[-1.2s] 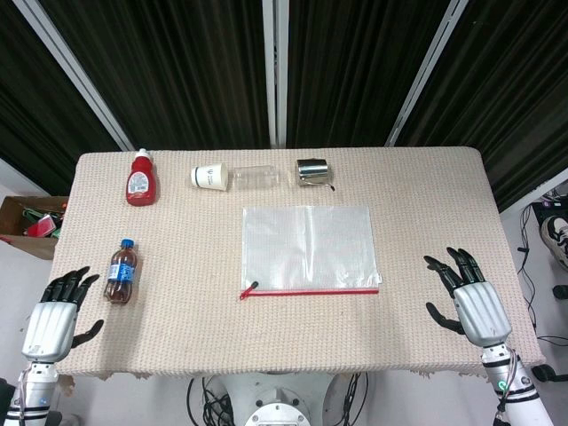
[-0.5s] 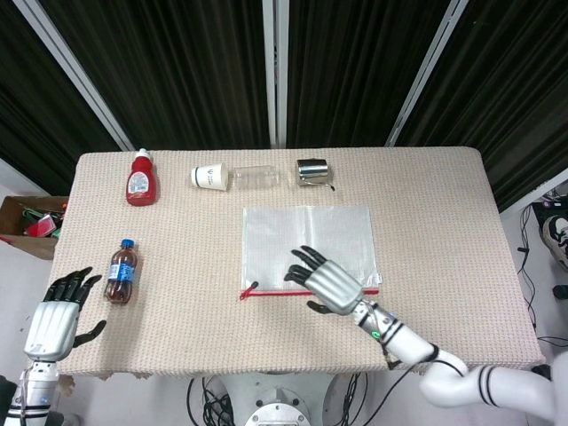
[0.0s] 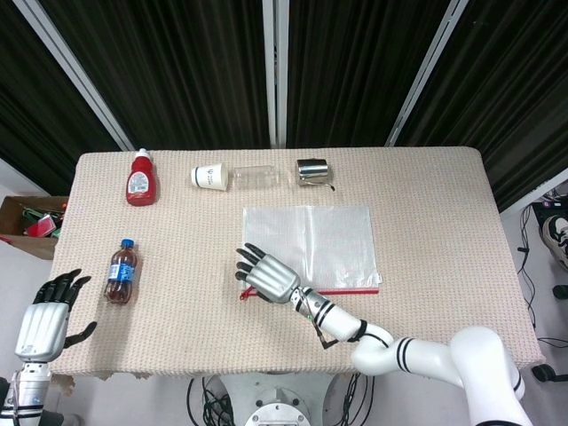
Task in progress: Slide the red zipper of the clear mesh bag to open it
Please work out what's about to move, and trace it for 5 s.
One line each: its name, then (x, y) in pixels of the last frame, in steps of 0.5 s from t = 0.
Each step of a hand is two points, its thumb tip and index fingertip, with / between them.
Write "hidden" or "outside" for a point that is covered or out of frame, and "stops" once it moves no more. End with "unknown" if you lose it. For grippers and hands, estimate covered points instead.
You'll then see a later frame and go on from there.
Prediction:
clear mesh bag with red zipper: (309, 251) (309, 251) (309, 251) (310, 251) (310, 251) (308, 250) (307, 250) (305, 250) (305, 250) (305, 248) (294, 242)
left robot hand: (95, 323)/(91, 277) (94, 323)/(90, 277) (95, 323)/(91, 278) (103, 322)/(100, 276) (145, 316)/(149, 270) (213, 306)/(223, 268) (243, 296)/(244, 265) (252, 287)/(247, 266) (254, 283)/(247, 268) (254, 281)/(247, 273) (250, 278)/(241, 276)
right robot hand: (255, 292)/(236, 277) (251, 292)/(238, 280) (250, 291)/(241, 284) (248, 291)/(241, 283) (246, 286)/(235, 278) (244, 277)/(229, 267) (245, 275)/(229, 264) (246, 274)/(230, 264) (247, 275)/(231, 264) (250, 276)/(234, 264) (264, 275)/(252, 265)

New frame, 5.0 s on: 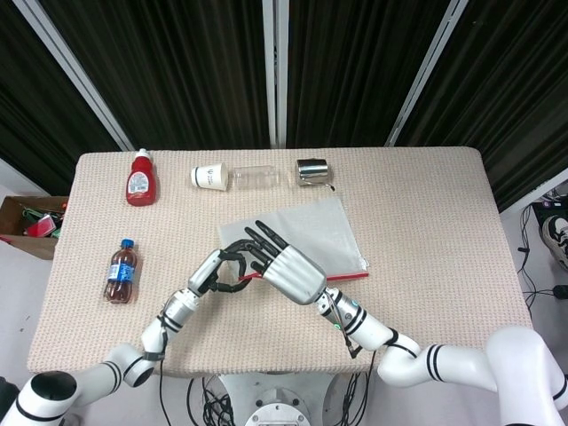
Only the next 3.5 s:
left robot hand: (250, 278)/(241, 276) (248, 276)/(240, 272) (246, 274)/(237, 270) (240, 266)/(231, 263) (230, 261)/(221, 256) (222, 261)/(213, 256) (215, 268)/(215, 248) (149, 275)/(149, 239)
right robot hand: (264, 275)/(252, 265) (267, 276)/(257, 266) (271, 275)/(262, 266) (294, 275)/(286, 265) (341, 272)/(333, 263) (377, 271)/(371, 259) (376, 284)/(362, 253) (404, 285)/(396, 238)

